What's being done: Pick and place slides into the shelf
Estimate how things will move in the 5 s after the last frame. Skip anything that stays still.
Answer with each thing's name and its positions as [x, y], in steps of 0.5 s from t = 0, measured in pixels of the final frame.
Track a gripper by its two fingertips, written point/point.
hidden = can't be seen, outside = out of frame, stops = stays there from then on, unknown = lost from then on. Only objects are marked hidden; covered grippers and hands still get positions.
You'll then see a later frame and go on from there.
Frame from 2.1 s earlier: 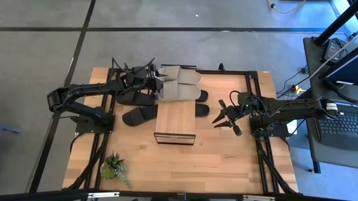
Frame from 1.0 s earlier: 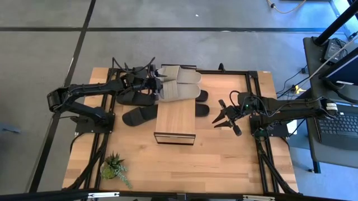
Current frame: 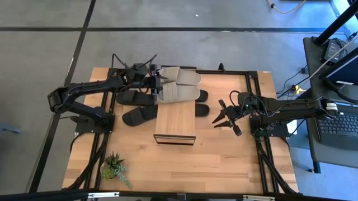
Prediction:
robot's left gripper: [168, 79]/[168, 86] [170, 80]/[169, 87] [171, 79]/[171, 86] [171, 79]/[171, 87] [171, 80]/[170, 87] [171, 81]/[170, 88] [170, 79]/[169, 86] [167, 78]/[167, 86] [162, 79]/[162, 86] [160, 76]/[160, 84] [158, 79]/[158, 87]
robot's right gripper: [214, 127]/[212, 123] [214, 127]/[212, 123] [214, 127]/[212, 124] [204, 107]/[204, 103] [191, 94]/[191, 91] [188, 90]/[188, 87] [187, 91]/[187, 88] [188, 91]/[188, 88] [187, 91]/[188, 88] [189, 89]/[190, 86] [204, 95]/[204, 92]

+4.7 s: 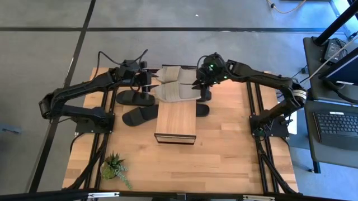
robot's left gripper: [158, 77]/[159, 85] [159, 84]/[158, 92] [146, 91]/[147, 98] [145, 101]/[145, 108] [137, 110]/[138, 117] [137, 120]/[139, 127] [135, 121]/[137, 128] [135, 122]/[136, 128] [134, 124]/[138, 129] [126, 121]/[132, 123] [127, 120]/[132, 125]
robot's right gripper: [192, 88]/[192, 85] [210, 100]/[210, 97] [212, 106]/[212, 103] [211, 105]/[211, 102] [207, 104]/[207, 101] stops

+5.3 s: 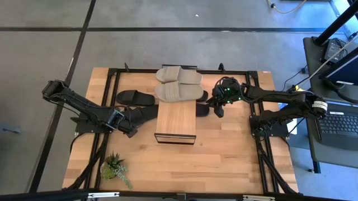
black slide sandal: [142, 114] [142, 114] [142, 114] [142, 114] [142, 114] [142, 114] [142, 114] [142, 115] [140, 116] [138, 117] [135, 118]
robot's left gripper: [128, 120]/[132, 125] [131, 119]/[131, 126] [131, 118]/[132, 124] [136, 119]/[136, 126] [142, 113]/[143, 120] [143, 112]/[142, 119] [143, 110]/[142, 116] [143, 114]/[142, 120] [141, 118]/[140, 124] [133, 120]/[132, 124] [132, 120]/[131, 124]

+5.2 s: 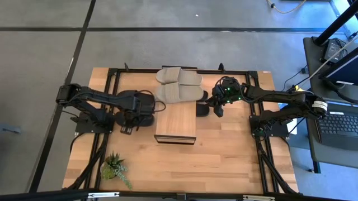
black slide sandal: [134, 119] [131, 118] [131, 118] [132, 111] [133, 102] [135, 93] [136, 96] [137, 98] [139, 108] [141, 120] [141, 130]
robot's left gripper: [131, 120]/[130, 125] [128, 121]/[127, 125] [127, 123]/[126, 124] [125, 121]/[125, 122] [129, 111]/[129, 111] [134, 103]/[134, 103] [136, 106]/[136, 106] [135, 110]/[135, 110] [139, 120]/[139, 120] [135, 131]/[135, 131] [134, 140]/[134, 140]
robot's right gripper: [205, 105]/[205, 102] [205, 105]/[205, 102] [205, 105]/[205, 102] [205, 105]/[205, 102] [205, 105]/[205, 102] [201, 100]/[202, 98] [200, 106]/[199, 103] [197, 107]/[194, 95] [186, 102]/[185, 88] [169, 109]/[164, 96] [159, 118]/[152, 107]

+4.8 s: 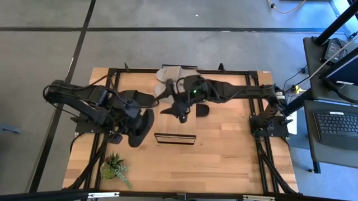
black slide sandal: [141, 128] [142, 133] [142, 134] [141, 136] [141, 135] [141, 132] [143, 127] [156, 117] [181, 113] [198, 119] [209, 133]
robot's left gripper: [135, 137]/[135, 137] [134, 142]/[134, 142] [135, 142]/[135, 142] [135, 142]/[135, 142] [136, 140]/[135, 141] [139, 136]/[136, 140] [139, 126]/[135, 134] [134, 101]/[132, 110] [136, 103]/[134, 112] [139, 104]/[137, 113] [139, 101]/[138, 110]
robot's right gripper: [161, 112]/[155, 100] [158, 126]/[151, 116] [156, 129]/[149, 120] [154, 129]/[149, 122] [153, 125]/[151, 123] [154, 124]/[152, 121] [155, 122]/[153, 120] [167, 119]/[166, 117] [192, 120]/[191, 117] [214, 129]/[214, 126] [222, 140]/[223, 137]

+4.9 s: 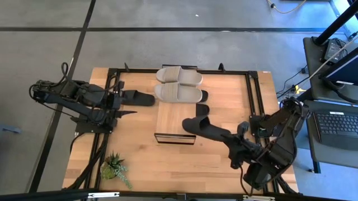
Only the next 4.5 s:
black slide sandal: [208, 130] [214, 145] [214, 147] [215, 150] [222, 155] [222, 135] [214, 134] [209, 133] [202, 133] [196, 132]
robot's right gripper: [221, 137]/[222, 135] [230, 151]/[230, 148] [229, 150]/[230, 147] [233, 155]/[233, 152] [239, 162]/[239, 159] [233, 142]/[233, 139] [225, 141]/[225, 139] [218, 142]/[218, 140] [212, 138]/[212, 137] [207, 139]/[206, 138]

